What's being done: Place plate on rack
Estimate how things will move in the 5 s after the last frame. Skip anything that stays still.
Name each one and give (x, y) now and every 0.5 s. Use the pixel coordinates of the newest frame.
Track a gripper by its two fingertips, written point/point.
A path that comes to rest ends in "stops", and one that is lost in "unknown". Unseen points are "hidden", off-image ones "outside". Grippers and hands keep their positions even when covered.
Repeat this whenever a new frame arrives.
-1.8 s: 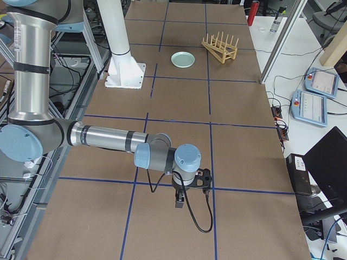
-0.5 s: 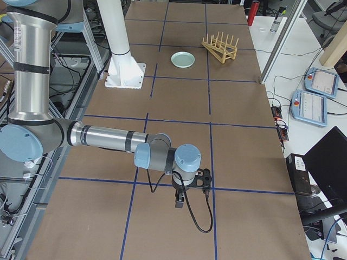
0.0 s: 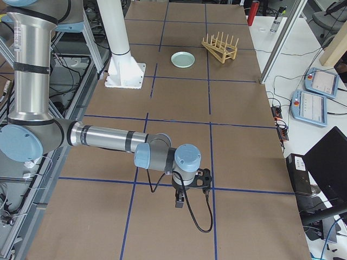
pale green plate: (183, 60) (183, 60) (183, 60) (183, 60) (183, 60) (183, 59) (182, 59) (182, 59) (183, 58) (189, 53) (206, 34)
robot's left gripper: outside/(206, 4) (208, 17)/(207, 20) (199, 40)/(201, 45) (192, 55)/(196, 63) (185, 62)/(189, 70) (185, 66)/(187, 69) (186, 67)/(186, 68) (186, 67)/(186, 68) (186, 67)/(186, 67) (193, 58)/(193, 58) (209, 33)/(209, 33)

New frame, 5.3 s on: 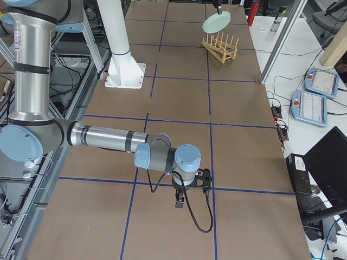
pale green plate: (216, 22) (226, 16) (236, 11) (238, 15) (239, 22) (236, 26) (234, 31) (232, 35) (231, 38) stops
robot's left gripper: (220, 17)/(220, 17) (234, 6)/(235, 5) (240, 3)/(241, 3) (240, 10)/(240, 10) (240, 16)/(240, 15) (238, 22)/(238, 22) (235, 25)/(236, 25) (233, 30)/(233, 30) (232, 31)/(234, 28) (227, 30)/(232, 26) (219, 22)/(221, 24)

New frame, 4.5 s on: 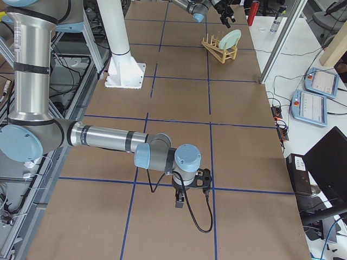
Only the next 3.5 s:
robot's left gripper: (228, 30)/(232, 26) (219, 22)/(221, 25) (215, 3)/(213, 8) outside outside stops

